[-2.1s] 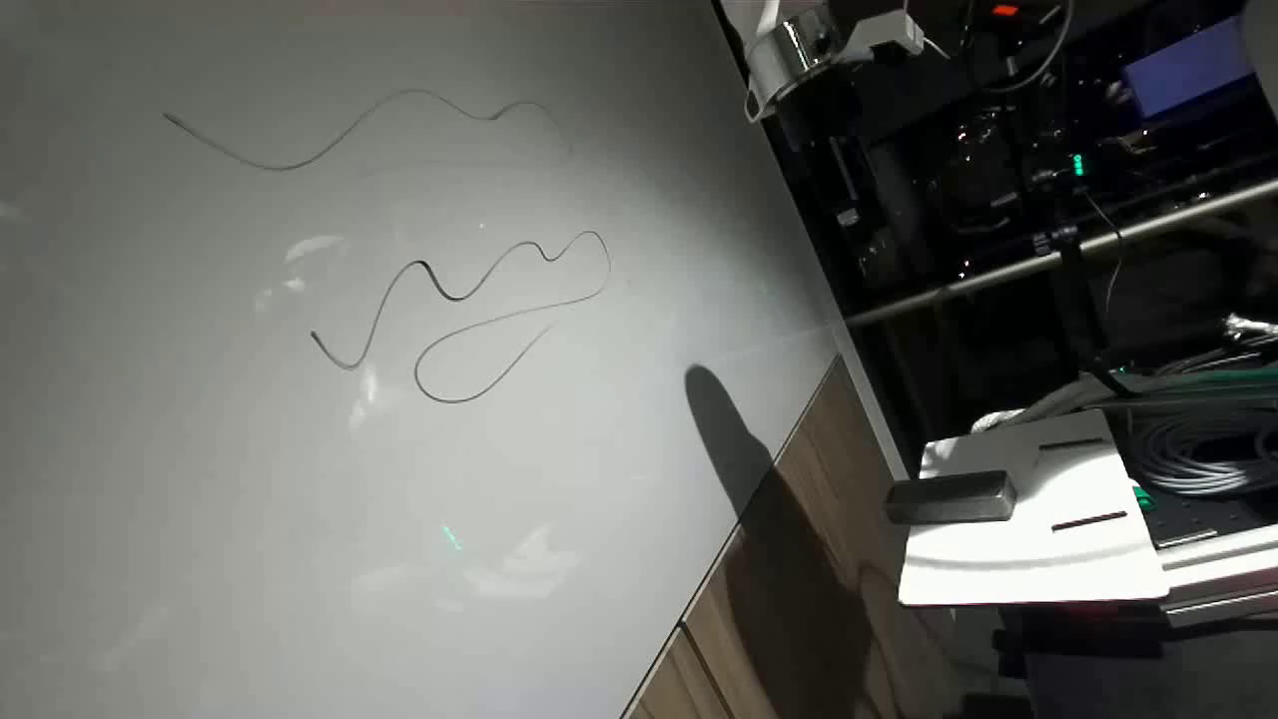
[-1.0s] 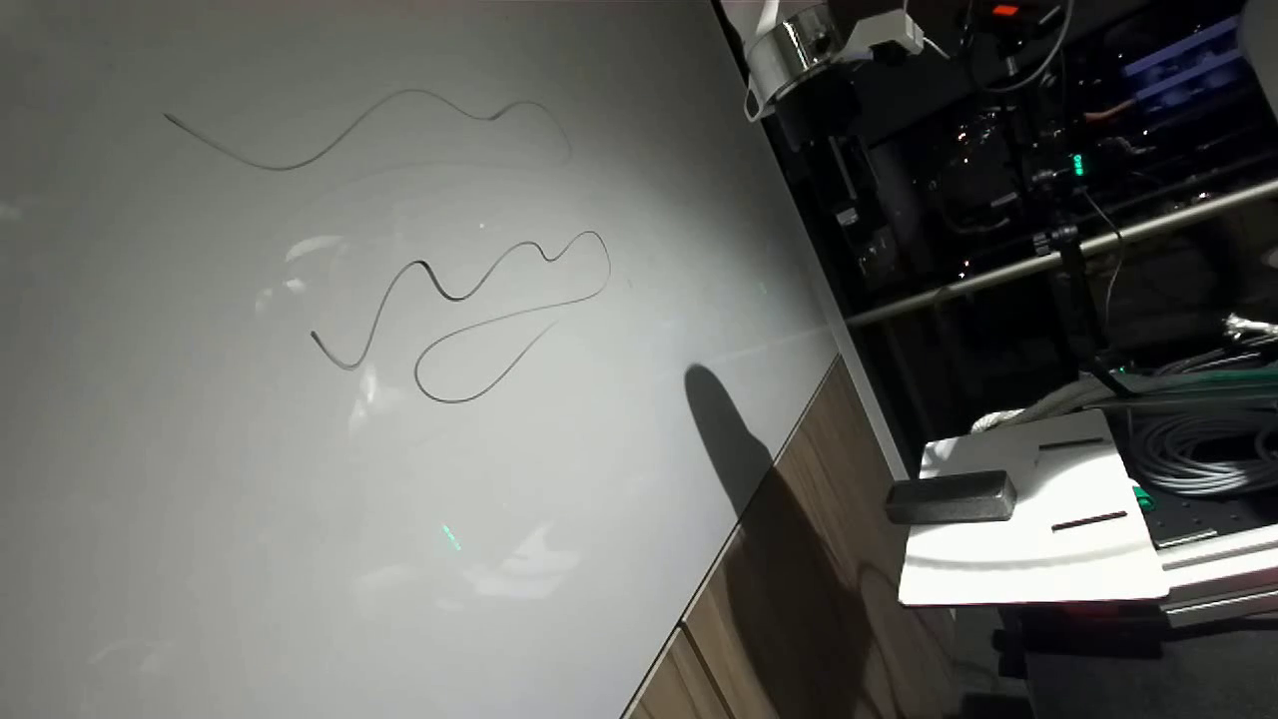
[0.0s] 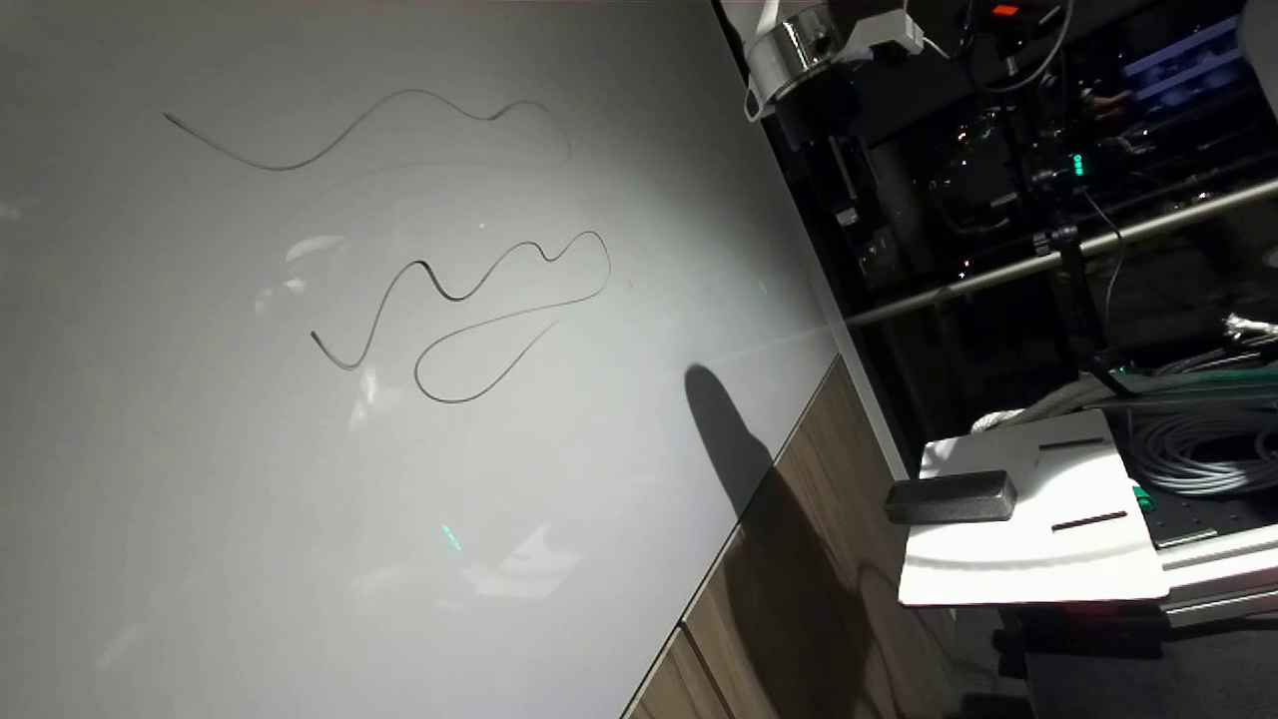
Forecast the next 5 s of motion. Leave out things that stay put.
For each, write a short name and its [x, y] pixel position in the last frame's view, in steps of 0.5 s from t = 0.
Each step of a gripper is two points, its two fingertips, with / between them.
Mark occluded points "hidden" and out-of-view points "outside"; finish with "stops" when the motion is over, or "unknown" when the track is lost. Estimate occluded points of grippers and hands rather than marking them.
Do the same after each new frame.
gripper: [877, 229]/[864, 244] [877, 229]/[864, 244] [877, 229]/[864, 244] [877, 229]/[864, 244] [877, 229]/[864, 244] [877, 229]/[864, 244] [877, 229]/[864, 244] [877, 229]/[864, 244] [877, 229]/[864, 244] [871, 257]/[863, 278] [882, 310]/[862, 345]

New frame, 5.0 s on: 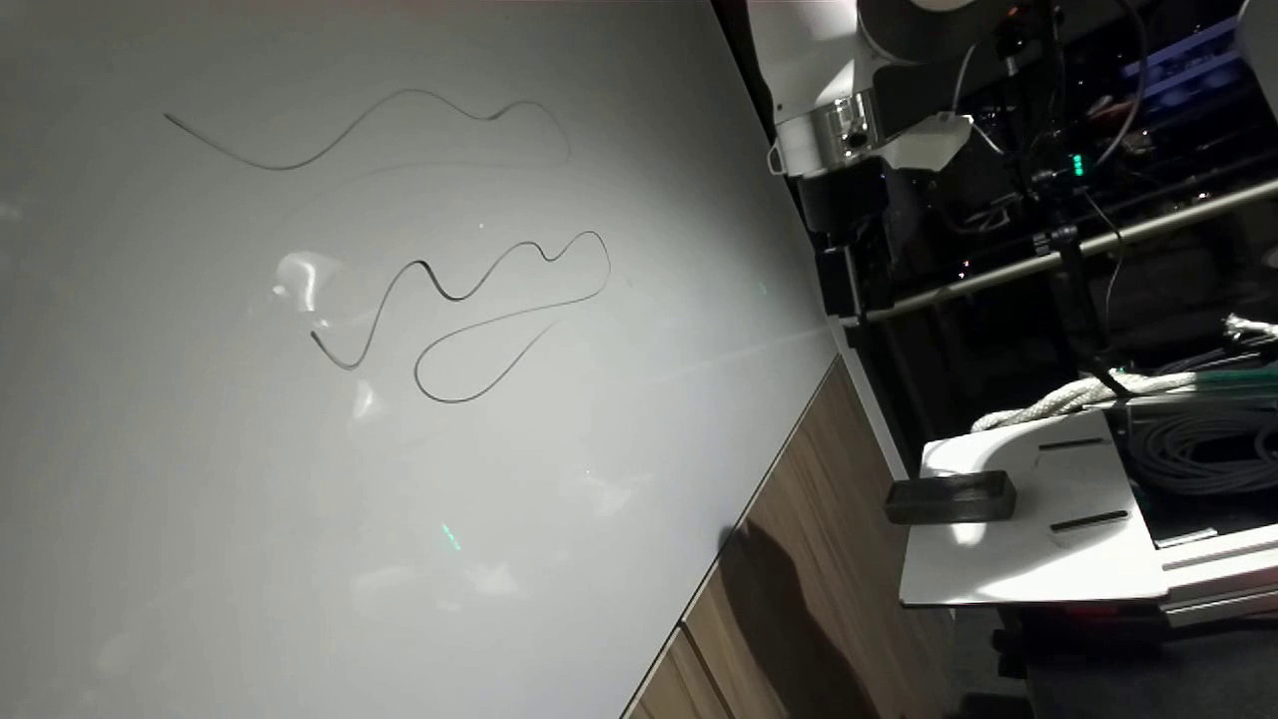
black whiteboard eraser: [951, 497] [951, 497] [951, 497] [951, 497] [951, 497] [951, 497] [951, 497] [951, 497] [951, 497] [937, 494] [907, 483]
gripper: [882, 310]/[862, 345] [903, 359]/[879, 401] [932, 395]/[910, 442] [944, 420]/[925, 470] [962, 443]/[947, 495] [972, 455]/[960, 507] [972, 466]/[964, 520] [967, 469]/[960, 525] [967, 472]/[961, 523] [963, 484]/[959, 517] [925, 470]/[920, 502]

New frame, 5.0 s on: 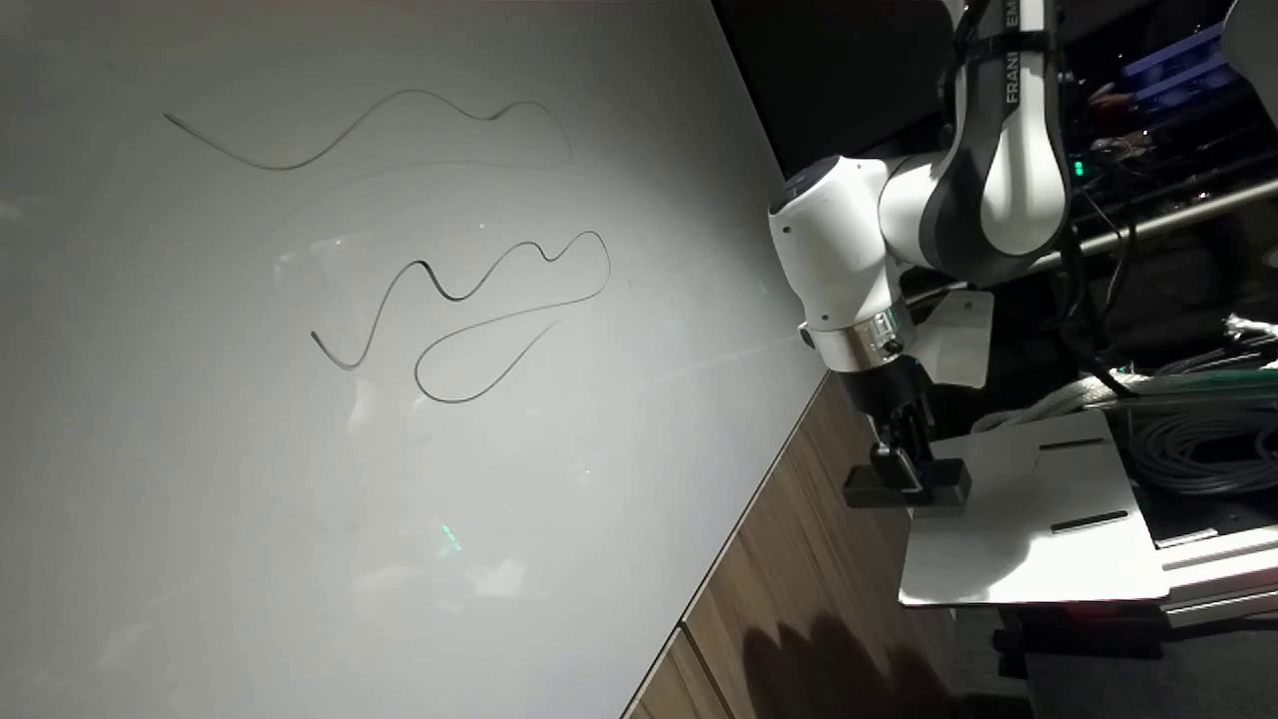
black whiteboard eraser: [907, 483] [798, 408] [589, 294] [351, 161] [251, 113] [190, 175] [232, 192] [352, 168] [473, 116] [570, 87] [601, 101]
gripper: [925, 470]/[920, 502] [827, 396]/[822, 427] [625, 288]/[605, 310] [396, 165]/[356, 177] [301, 124]/[257, 140] [242, 206]/[194, 240] [266, 209]/[226, 246] [392, 176]/[367, 208] [500, 121]/[480, 147] [592, 93]/[575, 114] [619, 109]/[601, 127]

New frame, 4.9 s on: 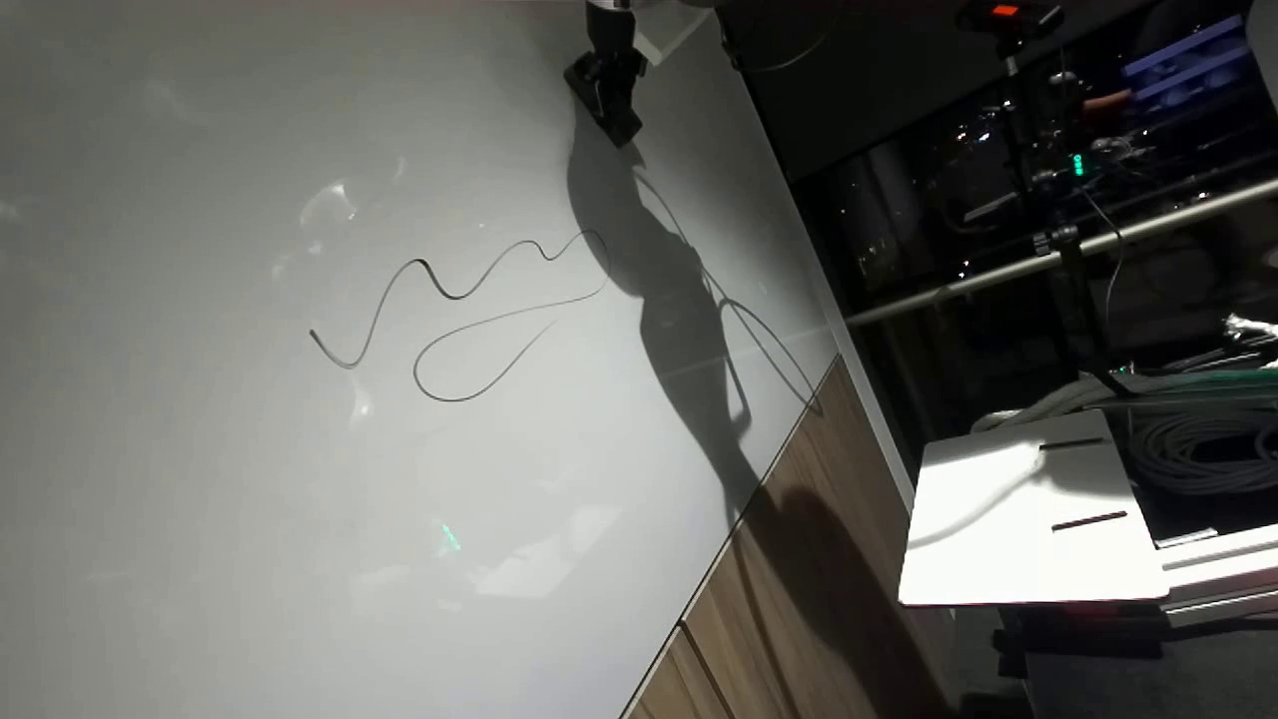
black whiteboard eraser: [603, 100] [584, 108] [515, 136] [437, 170] [375, 245] [366, 298] [443, 302] [546, 273] [618, 230] [639, 235] [638, 255]
gripper: [619, 107]/[602, 126] [603, 116]/[584, 134] [539, 147]/[516, 165] [472, 175]/[444, 194] [405, 264]/[369, 288] [407, 309]/[373, 337] [474, 309]/[449, 336] [567, 281]/[549, 305] [637, 236]/[623, 256] [662, 219]/[648, 237] [660, 273]/[646, 292]

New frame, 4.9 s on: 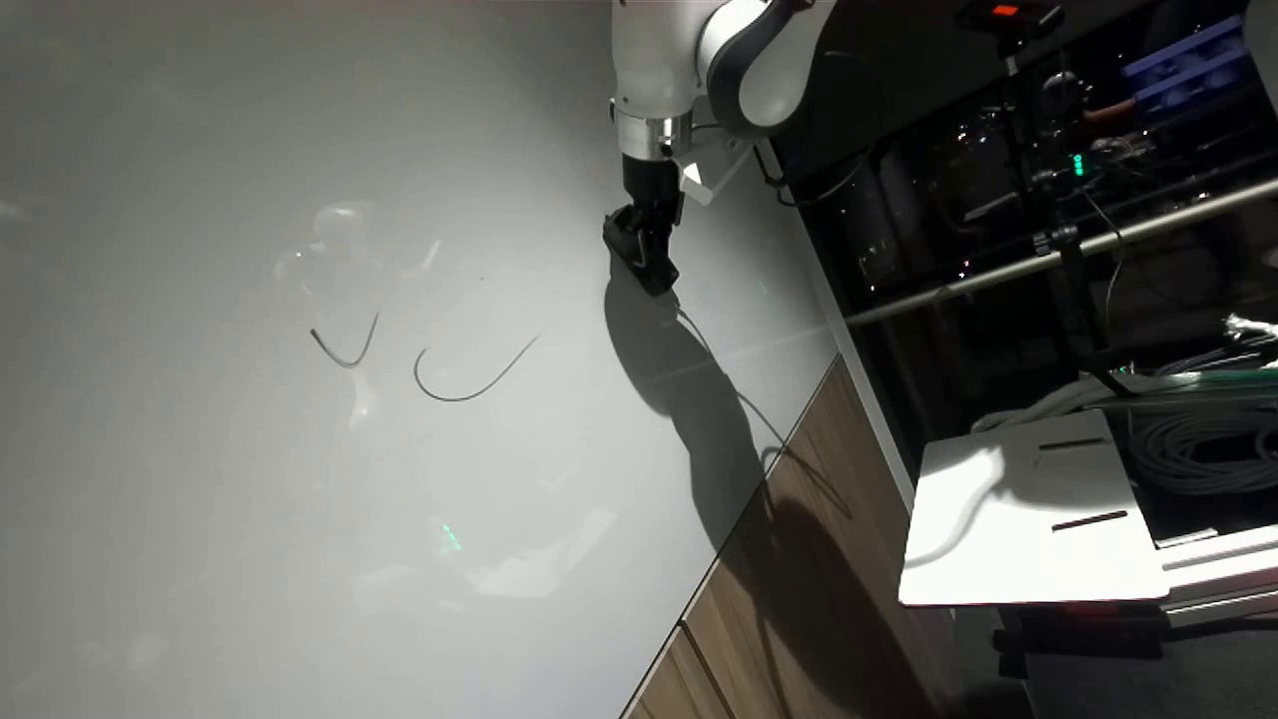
black whiteboard eraser: [641, 252] [629, 265] [608, 262] [579, 281] [513, 349] [438, 428] [394, 386] [352, 335] [430, 287] [493, 264] [444, 353]
gripper: [656, 257]/[641, 276] [649, 279]/[635, 298] [623, 269]/[608, 288] [601, 284]/[585, 306] [536, 353]/[518, 383] [469, 432]/[448, 473] [435, 411]/[414, 454] [392, 334]/[367, 373] [461, 272]/[442, 304] [523, 264]/[509, 293] [487, 334]/[477, 371]

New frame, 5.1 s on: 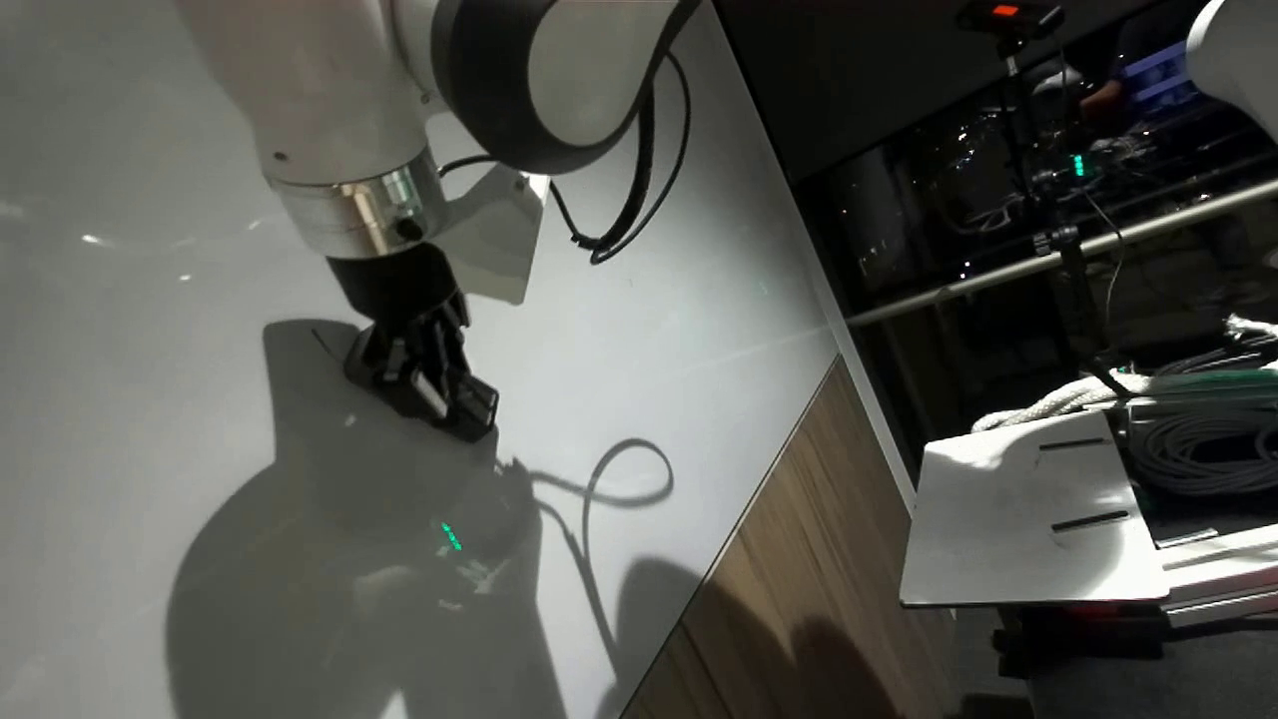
black whiteboard eraser: [421, 385] [341, 475] [343, 441] [414, 338] [509, 278] [655, 300] [778, 286] [857, 315] [883, 342] [888, 363] [907, 394]
gripper: [456, 376]/[444, 418] [384, 463]/[368, 519] [391, 431]/[372, 482] [449, 330]/[434, 369] [533, 277]/[522, 308] [671, 299]/[663, 327] [801, 284]/[799, 312] [881, 302]/[883, 329] [901, 338]/[901, 365] [910, 355]/[906, 380] [924, 387]/[921, 413]

